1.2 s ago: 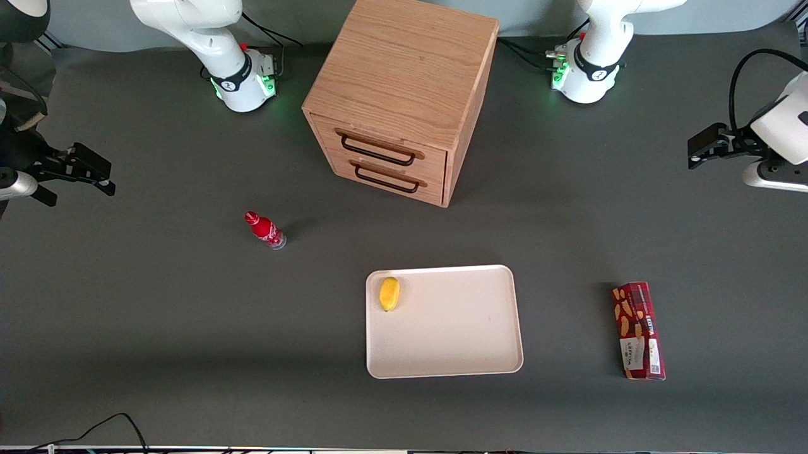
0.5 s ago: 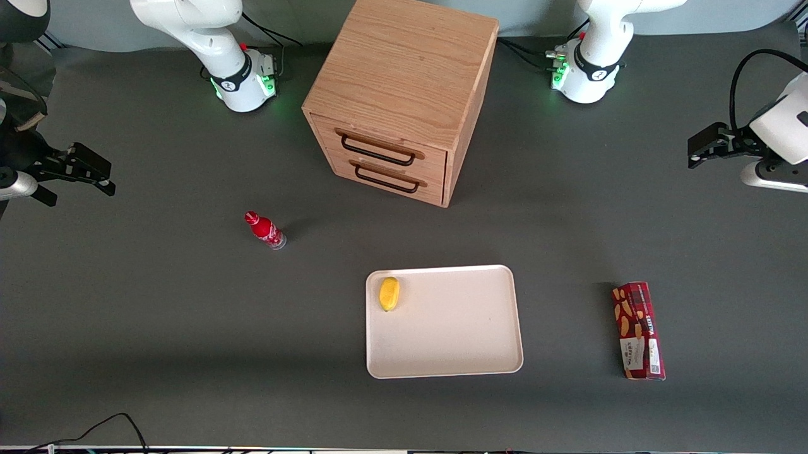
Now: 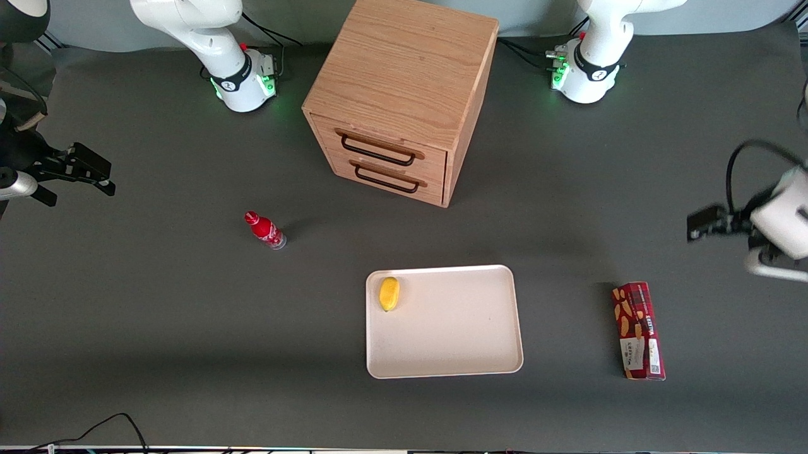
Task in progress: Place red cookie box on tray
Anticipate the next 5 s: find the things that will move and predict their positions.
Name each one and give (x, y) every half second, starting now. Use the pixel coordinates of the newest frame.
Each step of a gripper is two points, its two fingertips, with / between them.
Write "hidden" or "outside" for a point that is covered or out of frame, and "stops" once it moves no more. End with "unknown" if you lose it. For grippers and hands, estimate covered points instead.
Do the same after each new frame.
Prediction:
red cookie box: (638, 330) (638, 330) (638, 330) (639, 333) (644, 336) (652, 292) (562, 272) (496, 290) (476, 307) stops
gripper: (690, 235)/(747, 242) (660, 333)/(704, 333) (634, 352)/(672, 350) (638, 353)/(654, 352) (652, 361)/(658, 360) (662, 317)/(670, 316) (559, 290)/(566, 289) (495, 318)/(502, 317) (476, 326)/(482, 326) (472, 332)/(480, 332) (472, 328)/(503, 327)

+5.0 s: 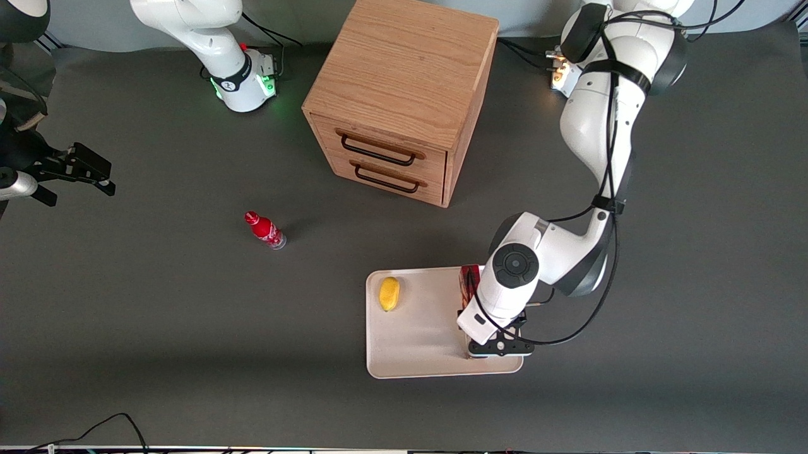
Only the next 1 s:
gripper: (471, 329)/(500, 329) (533, 308)/(579, 306) (627, 268)/(679, 272)

